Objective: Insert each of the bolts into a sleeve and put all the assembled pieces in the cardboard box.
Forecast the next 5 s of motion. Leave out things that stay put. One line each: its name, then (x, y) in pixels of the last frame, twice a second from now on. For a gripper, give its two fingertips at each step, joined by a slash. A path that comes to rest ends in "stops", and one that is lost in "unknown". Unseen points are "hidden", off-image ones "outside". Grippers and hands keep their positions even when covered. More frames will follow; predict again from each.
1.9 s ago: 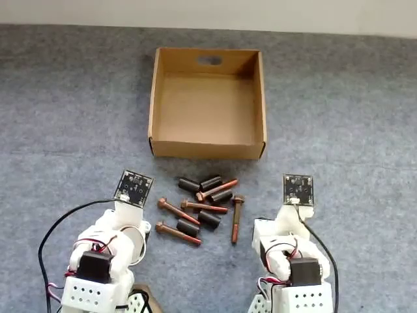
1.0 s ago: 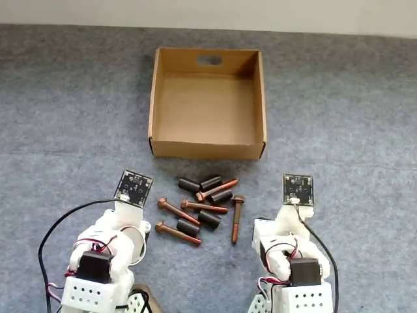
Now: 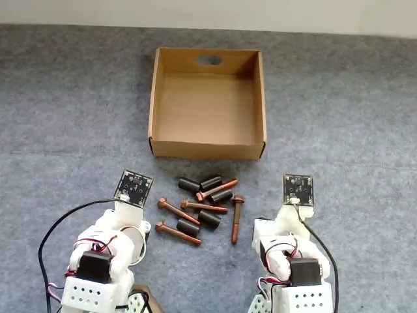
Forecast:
right gripper: (268, 220)/(279, 220) (268, 220)/(279, 220) (267, 215)/(278, 215) (262, 190)/(275, 188) (250, 173)/(265, 170) (222, 197)/(238, 190) (201, 222)/(217, 209) (199, 227)/(216, 211) (203, 227)/(217, 213) (207, 227)/(218, 215) (209, 227)/(218, 216)

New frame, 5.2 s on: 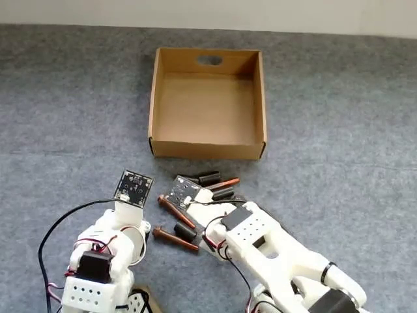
black sleeve: hidden hidden (269, 199) (269, 202) (268, 207) stops
left gripper: (129, 222)/(136, 224) (129, 222)/(136, 224) (129, 222)/(136, 224) (129, 222)/(136, 224) (134, 222)/(141, 224) (113, 198)/(120, 201) (96, 175)/(104, 177) (95, 186)/(104, 188) (130, 217)/(142, 224) (145, 228)/(162, 236) (143, 225)/(162, 232)
right gripper: (209, 226)/(218, 217) (233, 210)/(244, 204) (264, 199)/(276, 198) (264, 202)/(276, 200) (263, 207)/(276, 206) stops

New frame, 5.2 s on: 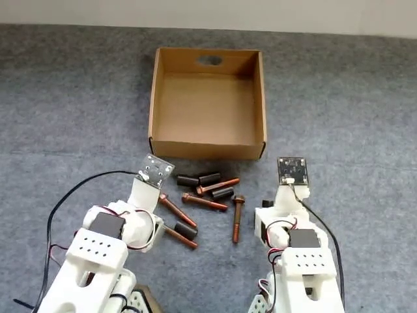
copper bolt: (176, 235) (174, 231) (152, 230) (147, 230) (147, 230) (147, 230) (147, 230) (147, 230) hidden (142, 209) (138, 204)
left gripper: (142, 223)/(162, 230) (143, 216)/(160, 223) (143, 213)/(154, 218) (134, 213)/(146, 219) (131, 213)/(147, 219) (136, 212)/(153, 217) (138, 216)/(154, 220) (141, 217)/(156, 221) (137, 198)/(149, 203) (142, 197)/(151, 202) (139, 188)/(148, 193)

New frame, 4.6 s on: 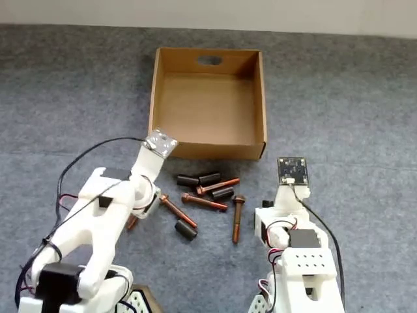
black sleeve: (268, 207) (268, 207) (268, 207) (268, 207) (268, 206) (246, 188) (222, 156) (218, 141) (223, 145) stops
copper bolt: (142, 209) (137, 203) hidden (143, 203) (141, 198) hidden (146, 103) (168, 103) (204, 111) (225, 120) (223, 127)
left gripper: (143, 197)/(152, 202) (137, 186)/(147, 190) (145, 187)/(156, 194) (145, 191)/(154, 196) (143, 184)/(153, 189) (127, 157)/(136, 160) (130, 114)/(143, 115) (161, 95)/(177, 95) (197, 102)/(214, 103) (218, 111)/(233, 113) (215, 116)/(232, 121)
right gripper: (262, 207)/(274, 207) (262, 207)/(274, 207) (262, 207)/(274, 207) (262, 207)/(274, 207) (262, 206)/(274, 206) (238, 188)/(252, 184) (213, 157)/(229, 152) (209, 142)/(225, 137) (214, 145)/(231, 140) stops

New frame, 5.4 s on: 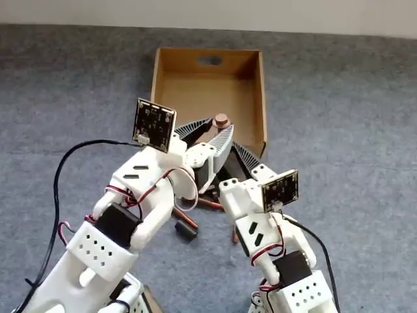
black sleeve: (223, 146) (222, 150) (223, 157) (231, 156) (233, 127) (221, 100) hidden hidden hidden hidden hidden
copper bolt: (222, 133) (222, 146) (223, 159) (232, 159) (234, 130) (228, 108) (232, 116) (233, 122) hidden hidden hidden
left gripper: (212, 120)/(231, 127) (168, 118)/(181, 121) (136, 140)/(144, 141) (127, 175)/(135, 177) stops
right gripper: (214, 146)/(231, 142) (212, 149)/(230, 144) (213, 157)/(230, 152) (221, 156)/(239, 151) (223, 128)/(241, 122) (220, 104)/(235, 101) (227, 111)/(240, 110) (226, 120)/(240, 118) (228, 124)/(245, 122) (230, 127)/(252, 124) (232, 113)/(255, 110)

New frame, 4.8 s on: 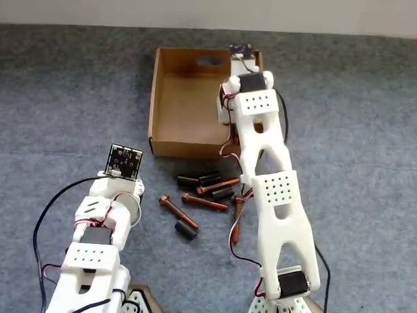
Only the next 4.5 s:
black sleeve: (186, 230) (186, 230) (186, 230) hidden hidden hidden hidden (210, 226) (210, 226) hidden
left gripper: (127, 177)/(136, 179) (127, 177)/(136, 179) (126, 177)/(135, 179) (104, 174)/(112, 174) (76, 169)/(83, 167) stops
right gripper: (230, 123)/(253, 120) (234, 101)/(257, 99) (237, 108)/(261, 104) (214, 166)/(235, 157) (181, 234)/(195, 218) (186, 235)/(198, 221) (207, 227)/(218, 217) (206, 229)/(217, 220) (204, 232)/(215, 223) (204, 233)/(214, 224)

